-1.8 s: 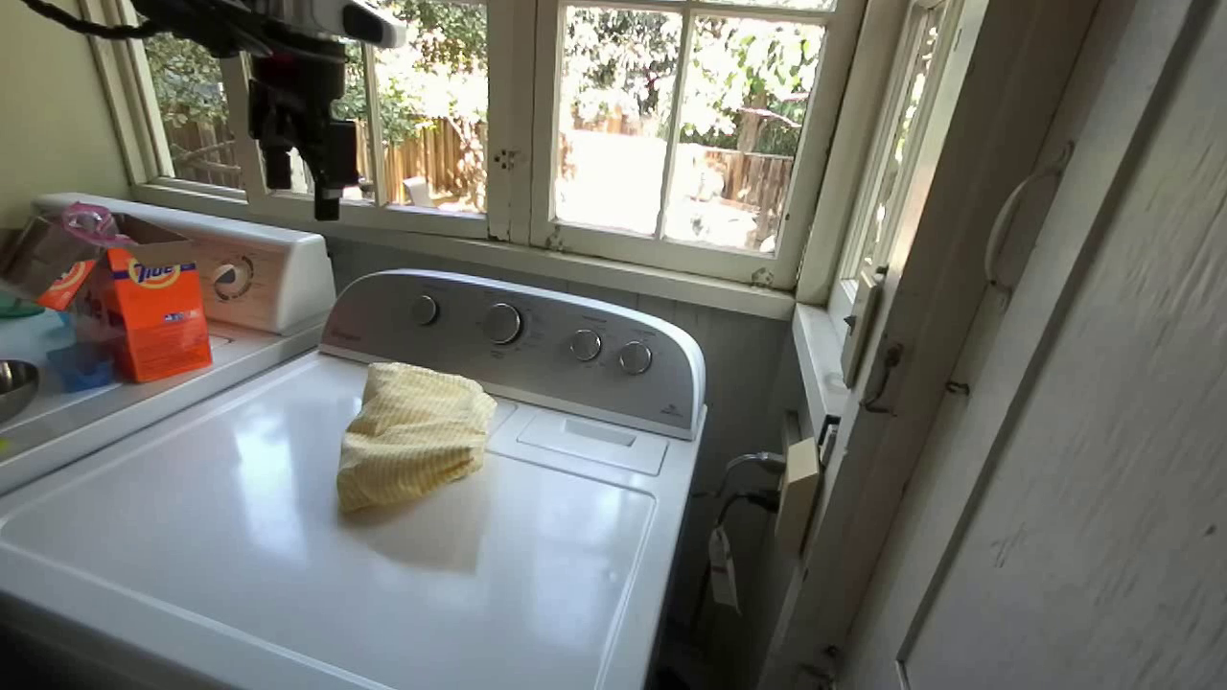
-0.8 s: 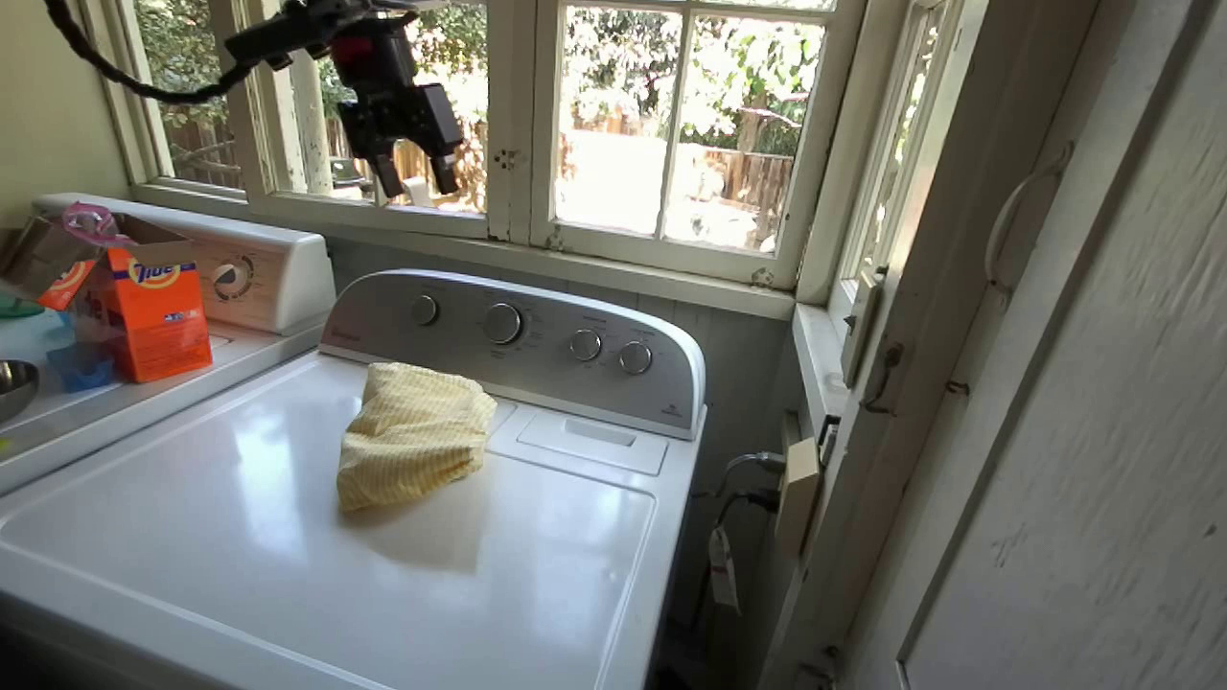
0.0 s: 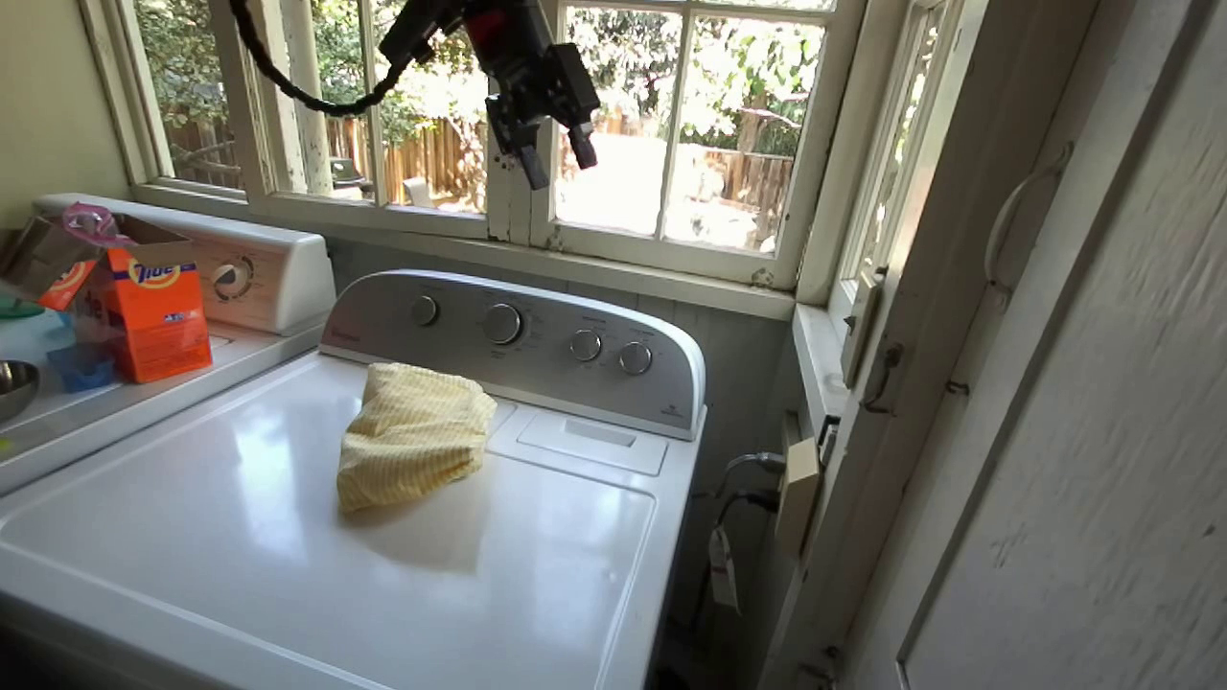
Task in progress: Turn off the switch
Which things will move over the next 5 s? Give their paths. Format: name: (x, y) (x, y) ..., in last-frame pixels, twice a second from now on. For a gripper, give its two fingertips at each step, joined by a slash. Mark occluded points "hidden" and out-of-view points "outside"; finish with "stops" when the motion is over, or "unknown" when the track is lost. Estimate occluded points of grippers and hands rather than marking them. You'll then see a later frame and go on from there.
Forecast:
gripper: (589, 166)/(543, 186) (608, 178)/(563, 194) (624, 184)/(580, 204) (664, 229)/(633, 242) (720, 245)/(710, 248) (763, 265)/(763, 265) (791, 280)/(791, 280) (801, 277)/(801, 277) (813, 295)/(813, 295) (825, 296)/(825, 296) (837, 304)/(837, 304)

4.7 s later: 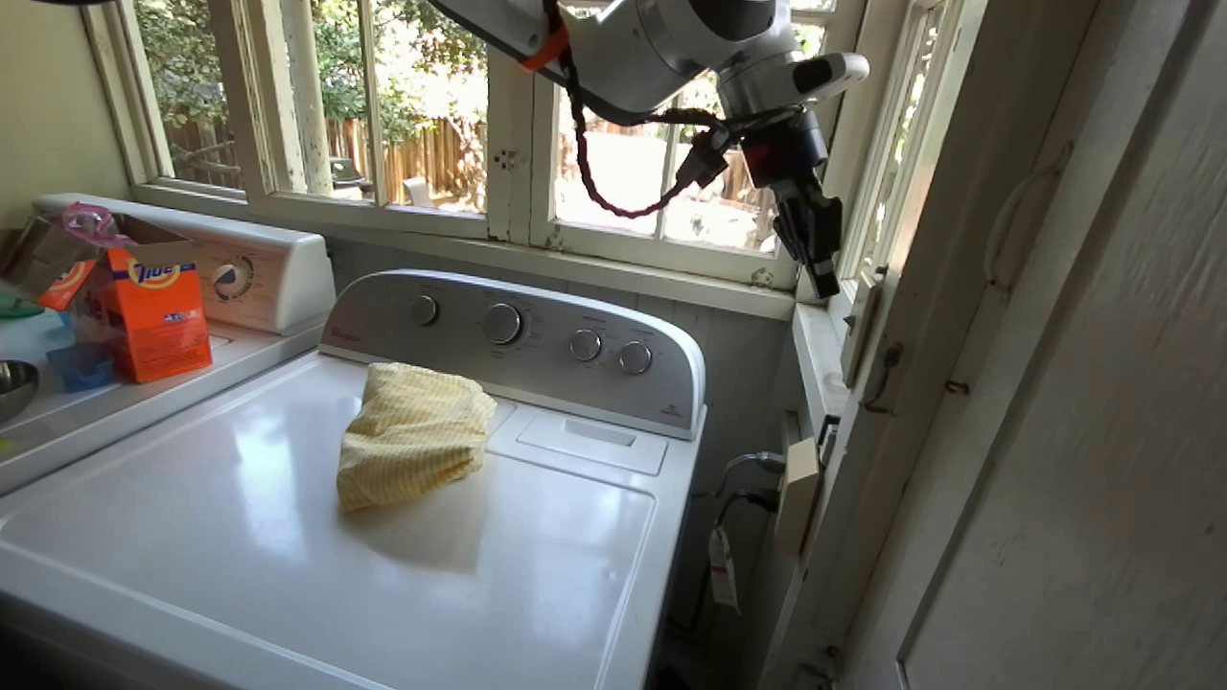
gripper: (832, 294)/(832, 294) (835, 309)/(835, 309) (842, 313)/(842, 313) (846, 314)/(845, 314) (837, 322)/(837, 322) (831, 345)/(830, 345) (820, 322)/(819, 322) (802, 313)/(802, 313) (813, 295)/(813, 295) (821, 294)/(820, 294) (826, 314)/(825, 314)

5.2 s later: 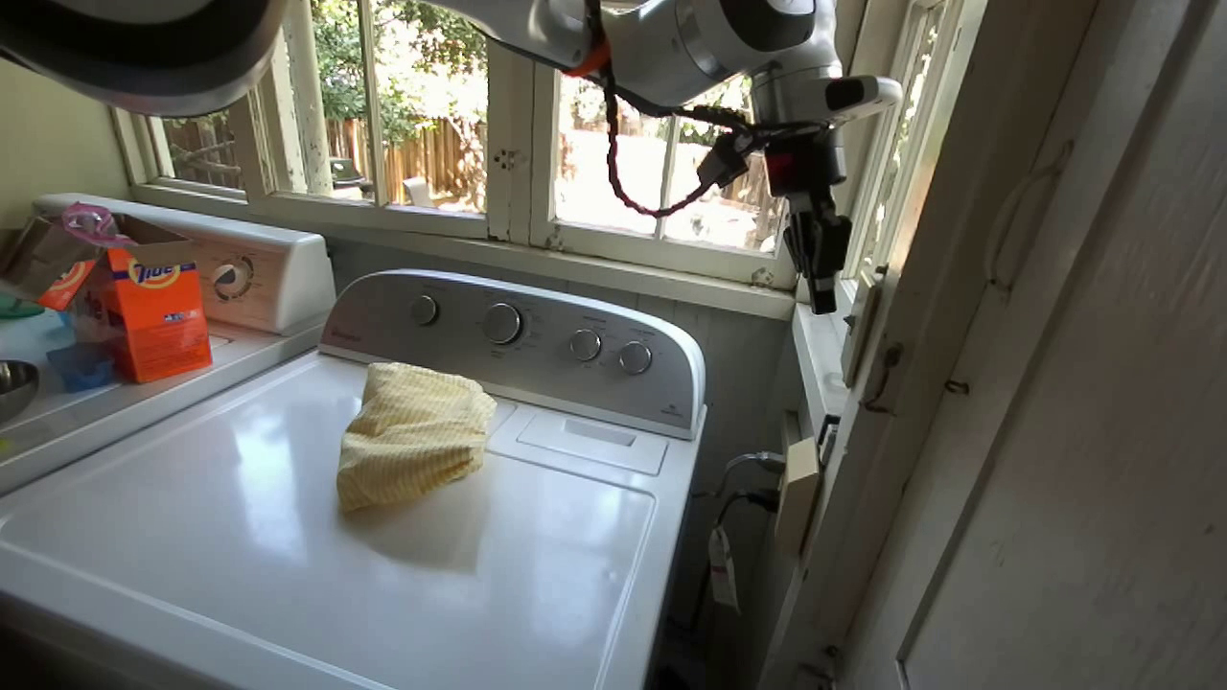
gripper: (828, 313)/(828, 312) (835, 307)/(834, 307) (837, 320)/(837, 320) (834, 325)/(834, 325) (832, 359)/(832, 359) (813, 320)/(813, 320) (819, 299)/(819, 299) (818, 307)/(817, 307) (834, 306)/(834, 306) (836, 305)/(836, 305) (845, 305)/(845, 304)

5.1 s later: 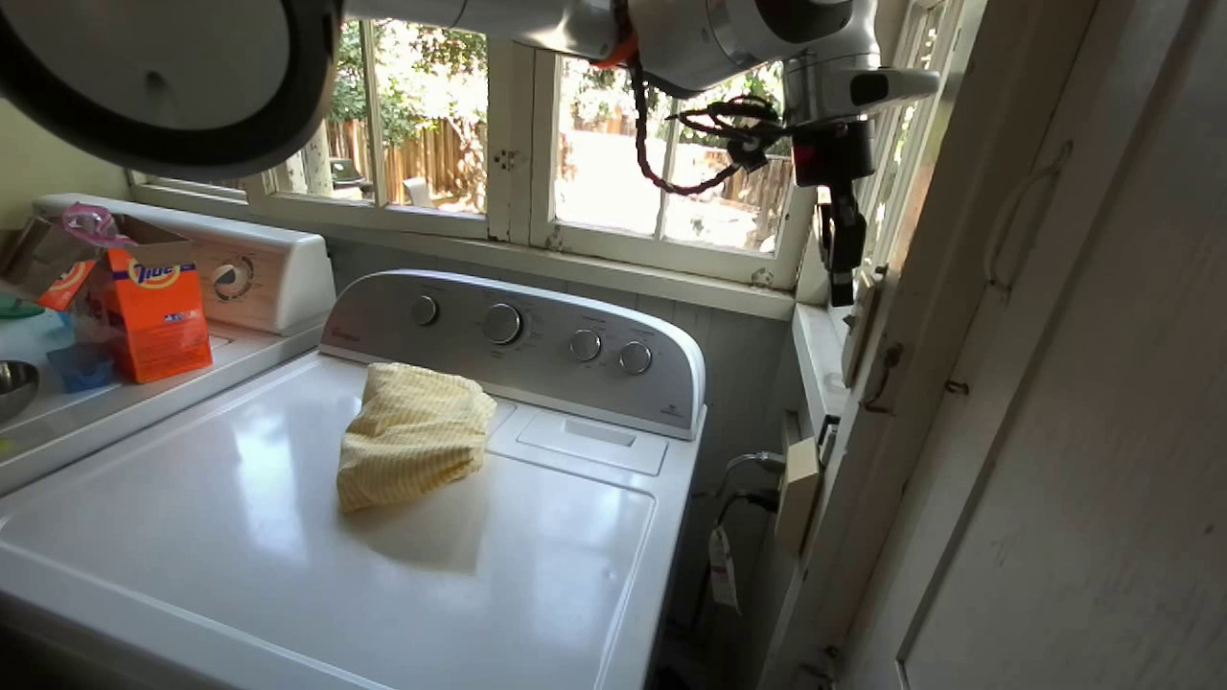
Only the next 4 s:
gripper: (846, 305)/(845, 304) (845, 312)/(845, 312) (843, 315)/(843, 315) (839, 319)/(838, 319) (825, 346)/(825, 345) (824, 326)/(824, 325) (840, 277)/(826, 274) (859, 256)/(788, 249) (876, 252)/(761, 230)

